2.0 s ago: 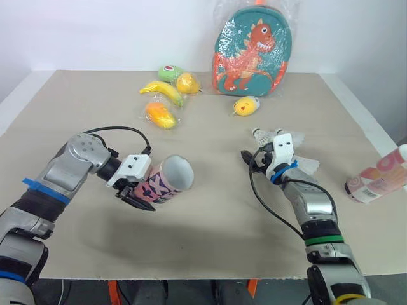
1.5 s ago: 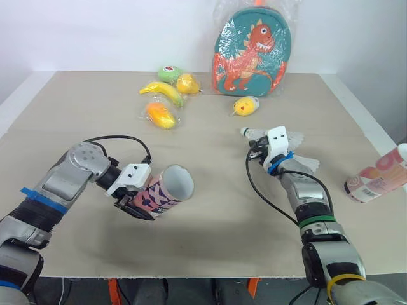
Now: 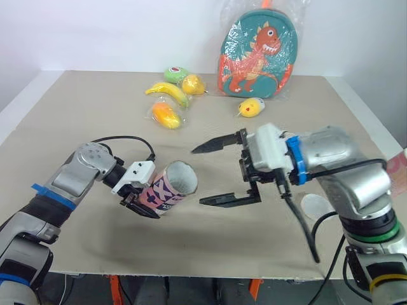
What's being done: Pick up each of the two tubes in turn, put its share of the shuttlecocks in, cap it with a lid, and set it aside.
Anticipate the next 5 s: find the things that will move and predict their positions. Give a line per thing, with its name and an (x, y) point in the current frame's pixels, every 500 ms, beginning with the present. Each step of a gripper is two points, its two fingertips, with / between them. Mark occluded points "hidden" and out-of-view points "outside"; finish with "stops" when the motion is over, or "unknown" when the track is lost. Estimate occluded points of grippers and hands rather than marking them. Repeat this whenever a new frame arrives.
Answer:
white shuttlecock: hidden (305, 165) (305, 165) (305, 165) (304, 161) (258, 167) (212, 173) (189, 178) (183, 182) stops
right gripper: (199, 201)/(191, 152) (264, 185)/(279, 159) (301, 182)/(329, 173) (287, 176)/(311, 168) (295, 165)/(308, 164) (257, 177)/(264, 168) (219, 189)/(219, 172) (237, 181)/(242, 163) (282, 162)/(298, 147) (283, 151)/(299, 141) (282, 142)/(290, 137)

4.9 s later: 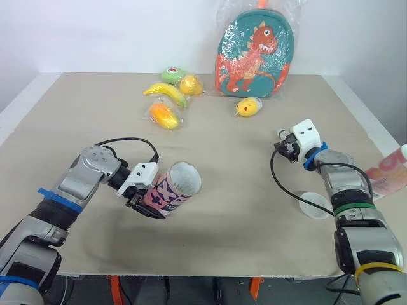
white shuttlecock: (291, 138) (266, 138) (227, 151) (201, 167) (194, 172) (187, 177) (185, 179) (185, 179) (187, 177) hidden hidden
left gripper: (165, 219)/(166, 187) (165, 218)/(166, 187) (167, 217)/(168, 186) (169, 217)/(169, 186) (169, 217)/(169, 186) (169, 217)/(169, 186) (168, 217)/(169, 186) (169, 216)/(170, 185) stops
right gripper: (282, 142)/(292, 137) (265, 147)/(271, 142) (227, 163)/(232, 157) (205, 178)/(208, 171) (196, 180)/(197, 174) (188, 182)/(187, 177) (180, 186)/(178, 182) (182, 184)/(180, 179) (192, 177)/(189, 173) (182, 184)/(180, 180) (172, 190)/(170, 186)

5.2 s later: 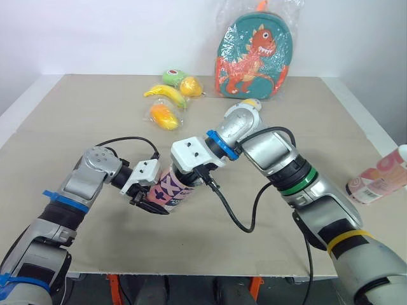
pink and navy patterned tube: (174, 186) (178, 184) (196, 173) (214, 175) (223, 183) (225, 182) (225, 182) (224, 182) stops
white shuttlecock: hidden (188, 177) (200, 162) (216, 162) (226, 171) (228, 172) (228, 172) (226, 172) (226, 171) (225, 170) hidden
round white plastic lid: hidden (315, 205) (315, 205) (315, 205) (317, 205) (317, 203) (316, 203) (315, 203) (312, 201) (268, 175) (226, 159)
left gripper: (169, 213)/(170, 183) (172, 214)/(173, 183) (200, 207)/(198, 177) (223, 208)/(219, 181) (230, 213)/(227, 186) (231, 212)/(228, 185) (231, 212)/(228, 185) (230, 212)/(227, 185) stops
right gripper: (170, 190)/(168, 186) (198, 177)/(196, 173) (260, 193)/(259, 182) (311, 201)/(312, 187) (320, 205)/(322, 193) (315, 210)/(317, 198) (311, 194)/(313, 183) (314, 196)/(317, 186) (310, 192)/(312, 186) (263, 163)/(263, 159) (218, 146)/(217, 140)

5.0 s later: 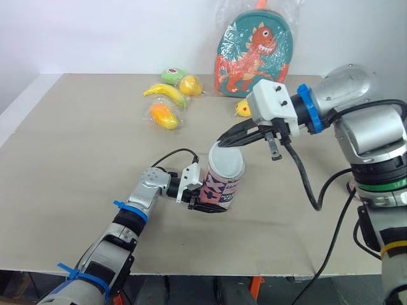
round white plastic lid: (226, 159) (227, 160) (225, 160) (225, 163) (226, 164) (226, 163) (225, 161) (224, 160) (226, 160) (225, 160) (219, 152)
right gripper: (218, 146)/(217, 140) (218, 148)/(216, 143) (215, 149)/(213, 144) (214, 154)/(212, 148) (215, 155)/(213, 150) (215, 153)/(214, 147) (216, 150)/(215, 145) (217, 148)/(215, 143) (219, 148)/(217, 143) (217, 147)/(215, 142) (211, 137)/(209, 133)

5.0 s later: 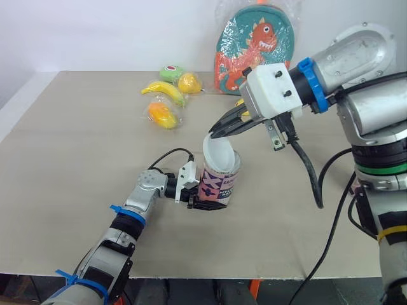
pink and navy patterned tube: (219, 178) (228, 182) (219, 182) (221, 182) (223, 182) (224, 182) (223, 182) (220, 182) stops
white shuttlecock: (221, 167) (236, 171) (222, 171) hidden hidden hidden hidden hidden hidden hidden hidden
round white plastic lid: (219, 152) (222, 157) (223, 156) (225, 159) (227, 163) (229, 166) (228, 166) (225, 165) (223, 164) stops
right gripper: (211, 137)/(209, 133) (212, 143)/(211, 139) (214, 142)/(212, 137) (215, 146)/(213, 142) (217, 151)/(214, 147) (218, 156)/(215, 151) (220, 161)/(211, 147) (225, 161)/(209, 125) (221, 146)/(219, 141) (215, 168)/(213, 164) (211, 170)/(208, 166)

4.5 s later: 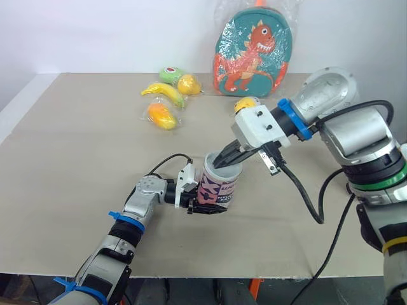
pink and navy patterned tube: (219, 182) (217, 182) (216, 182) (222, 182) (217, 182) (217, 182) (211, 183) (207, 184) (209, 184) (293, 152) (364, 161)
round white plastic lid: (223, 165) (221, 166) (219, 166) (228, 166) (220, 165) (220, 165) (212, 166) (207, 168) (210, 167) (304, 132) (386, 141)
pink and orange capped tube: (382, 176) (382, 176) (382, 176) (382, 176) (382, 176) (382, 176) (382, 176) (382, 176) (382, 176) (390, 181) hidden
left gripper: (228, 210)/(224, 183) (227, 210)/(223, 183) (226, 210)/(222, 183) (228, 216)/(227, 184) (210, 213)/(214, 186) (173, 210)/(174, 181) (171, 212)/(172, 179) (171, 211)/(173, 177) (177, 212)/(179, 178) (204, 192)/(205, 158) (216, 186)/(216, 154)
right gripper: (215, 168)/(213, 164) (211, 170)/(208, 166) (207, 173)/(203, 169) (250, 176)/(250, 153) (255, 192)/(265, 161) (237, 209)/(245, 180) (220, 209)/(224, 180) (204, 209)/(207, 180) (199, 205)/(205, 180) (270, 165)/(291, 152) (336, 163)/(361, 154)

